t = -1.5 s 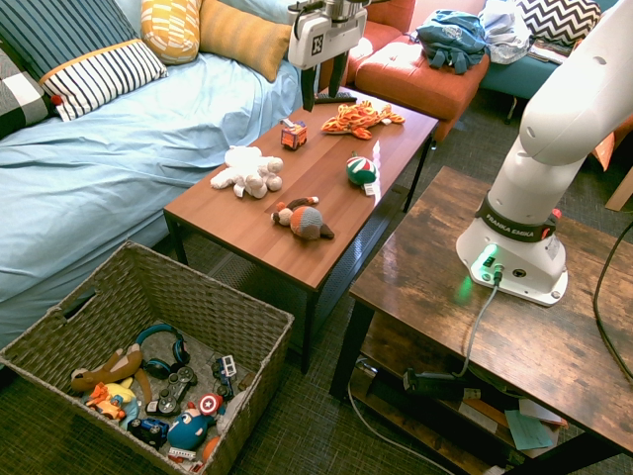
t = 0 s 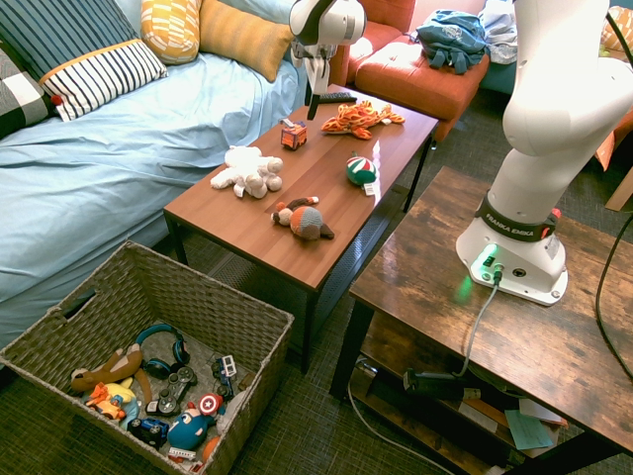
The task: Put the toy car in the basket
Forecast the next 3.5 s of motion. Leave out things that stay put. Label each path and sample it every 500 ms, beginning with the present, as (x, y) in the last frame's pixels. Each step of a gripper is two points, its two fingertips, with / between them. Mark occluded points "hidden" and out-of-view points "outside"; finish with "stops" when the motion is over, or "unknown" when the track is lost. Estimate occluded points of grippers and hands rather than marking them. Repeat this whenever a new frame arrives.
orange toy truck: (294, 135) (294, 135) (294, 135) (294, 135) (294, 135) (272, 105) (205, 209) (163, 264)
robot gripper: (311, 119)/(308, 105) (306, 127)/(301, 112) (302, 135)/(294, 120) (300, 141)/(291, 125) (295, 136)/(291, 126) (273, 106)/(269, 96) (203, 212)/(199, 201) (159, 269)/(156, 256)

